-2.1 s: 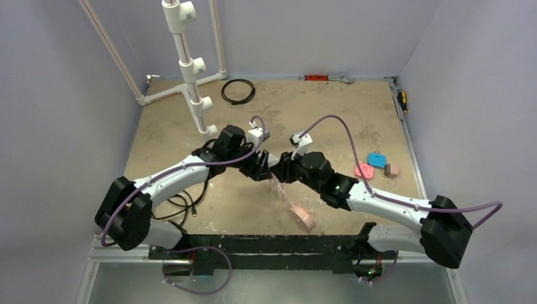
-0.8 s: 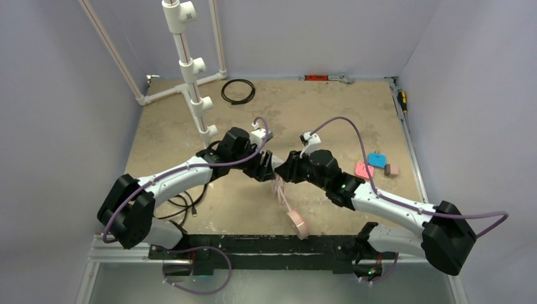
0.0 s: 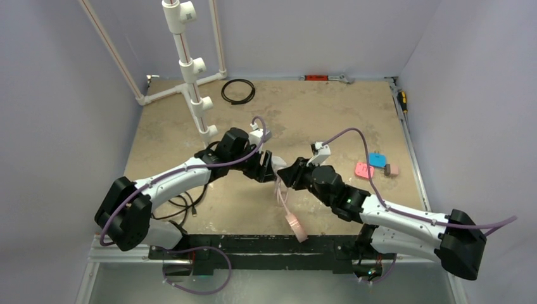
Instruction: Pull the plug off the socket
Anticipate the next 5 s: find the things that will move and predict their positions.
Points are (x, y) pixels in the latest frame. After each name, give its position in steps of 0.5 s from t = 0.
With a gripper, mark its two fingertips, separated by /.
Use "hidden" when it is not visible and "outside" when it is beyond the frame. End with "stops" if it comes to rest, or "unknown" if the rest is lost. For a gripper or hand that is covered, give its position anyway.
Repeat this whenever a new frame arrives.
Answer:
white cube socket: (278, 164) (276, 162) (276, 161) (278, 160) (280, 160) (282, 159) (285, 158) stops
pink round power strip with cord and plug: (294, 223) (281, 218) (269, 215) stops
robot's left gripper: (264, 170)/(274, 176) (263, 162)/(264, 162) (256, 159)/(271, 164) (260, 165)/(272, 170) (262, 170)/(270, 173) (267, 171)/(272, 173) (276, 171)/(280, 174) stops
robot's right gripper: (278, 172)/(285, 171) (281, 166)/(292, 166) (277, 170)/(295, 166) (285, 160)/(299, 154) (286, 163)/(298, 155) (285, 165)/(297, 157) (289, 164)/(303, 156) (296, 160)/(313, 154) (284, 165)/(302, 160) (280, 162)/(299, 157) (281, 159)/(295, 156)

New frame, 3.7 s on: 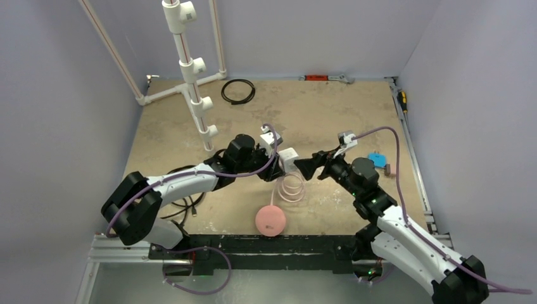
pink round power strip with cord and plug: (273, 215) (273, 215) (273, 215) (273, 214) (273, 214) (274, 214) (272, 214) (270, 213) (266, 207) stops
robot's left gripper: (279, 166)/(284, 172) (280, 168)/(285, 173) (279, 168)/(284, 173) (278, 167)/(284, 173) (278, 164)/(283, 170) (281, 169)/(285, 176) (278, 169)/(282, 175) (279, 169)/(283, 175) (275, 165)/(281, 171) (281, 166)/(281, 166) (270, 147)/(281, 163)
robot's right gripper: (295, 160)/(312, 154) (282, 164)/(301, 159) (280, 161)/(296, 157) (283, 159)/(296, 155) (282, 156)/(296, 150) (284, 167)/(296, 157) (280, 164)/(293, 156) (280, 165)/(292, 158) (280, 159)/(295, 154) (290, 163)/(305, 160) (289, 164)/(300, 156)

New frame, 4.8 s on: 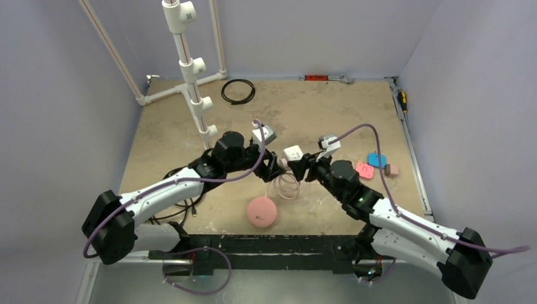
white cube socket: (293, 154) (289, 156) (284, 158) (280, 161) (276, 163) (272, 165) (268, 168) stops
pink round power strip with cord and plug: (264, 207) (263, 210) (261, 212) (259, 214) (258, 216) (256, 218) (254, 220) stops
robot's left gripper: (275, 156)/(285, 170) (270, 149)/(278, 168) (271, 159)/(275, 180) (274, 164)/(276, 186) (277, 175)/(277, 185) (275, 165)/(280, 176) (262, 164)/(272, 170) (257, 163)/(269, 168) stops
robot's right gripper: (290, 161)/(303, 156) (282, 174)/(288, 162) (282, 185)/(282, 171) (282, 188)/(282, 173) (282, 189)/(282, 174) (283, 176)/(292, 161) (283, 168)/(294, 165) (268, 179)/(277, 178) (261, 175)/(270, 175) stops

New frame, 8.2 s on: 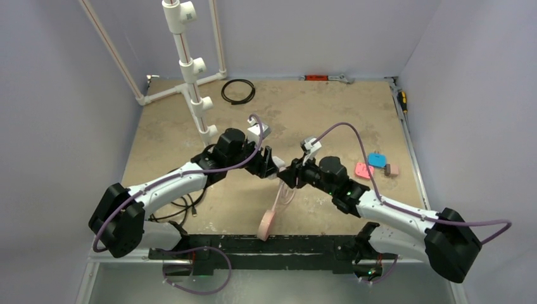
pink round power strip with cord and plug: (268, 219) (267, 220) (266, 221) (266, 221) (265, 222) (265, 222) (267, 221) (274, 221) (280, 222) (283, 222) (284, 221)
robot's left gripper: (268, 163)/(278, 170) (265, 167)/(275, 173) (267, 164)/(277, 171) (267, 164)/(277, 172) (263, 163)/(274, 170) (262, 163)/(274, 170) (260, 161)/(272, 168) (267, 159)/(279, 167) (265, 163)/(266, 164) (259, 150)/(276, 162) (270, 162)/(285, 171)
robot's right gripper: (277, 173)/(283, 169) (273, 177)/(282, 173) (278, 173)/(284, 170) (279, 173)/(290, 169) (279, 184)/(291, 181) (271, 190)/(280, 189) (275, 182)/(276, 182) (285, 183)/(286, 183) (286, 183)/(286, 183) (292, 182)/(293, 182) (292, 173)/(293, 173)

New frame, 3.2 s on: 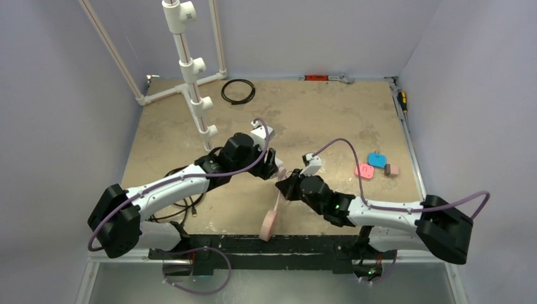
pink round power strip with cord and plug: (269, 221) (276, 222) (282, 222) (284, 222) (284, 221) (285, 220) (286, 219) (287, 218) stops
robot's left gripper: (263, 160)/(275, 168) (268, 158)/(280, 166) (261, 160)/(265, 163) (268, 157)/(284, 168) (270, 162)/(284, 169) (272, 167)/(284, 172) (276, 168)/(283, 171) (273, 170)/(280, 173) (269, 168)/(278, 172) stops
robot's right gripper: (278, 182)/(279, 182) (287, 183)/(288, 183) (286, 184)/(287, 184) (293, 178)/(294, 178) (291, 173)/(292, 173) (288, 173)/(289, 173) (288, 173)/(290, 172) (276, 179)/(286, 174) (281, 176)/(283, 176) (289, 177)/(291, 176) (283, 177)/(285, 176)

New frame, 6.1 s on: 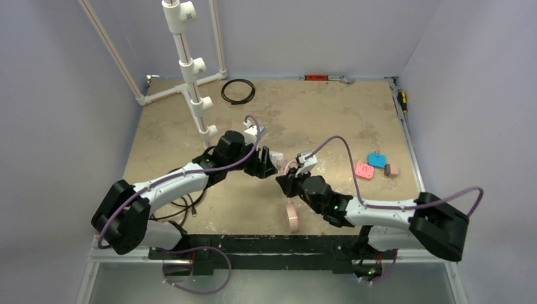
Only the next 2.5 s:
robot's left gripper: (264, 165)/(275, 170) (271, 162)/(282, 169) (265, 167)/(275, 173) (266, 162)/(277, 169) (269, 162)/(279, 169) (263, 153)/(277, 164)

